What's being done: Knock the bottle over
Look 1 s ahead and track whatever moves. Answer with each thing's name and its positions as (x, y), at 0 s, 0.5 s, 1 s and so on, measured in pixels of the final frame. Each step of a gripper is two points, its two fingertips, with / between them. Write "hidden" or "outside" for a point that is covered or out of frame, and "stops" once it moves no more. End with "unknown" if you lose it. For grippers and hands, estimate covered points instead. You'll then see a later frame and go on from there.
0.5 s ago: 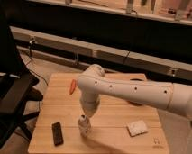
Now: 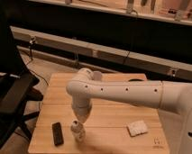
small white bottle: (78, 132) (76, 134) (74, 143)
robot gripper: (81, 124)/(83, 123) (76, 126)/(78, 126) (74, 127)/(76, 127)

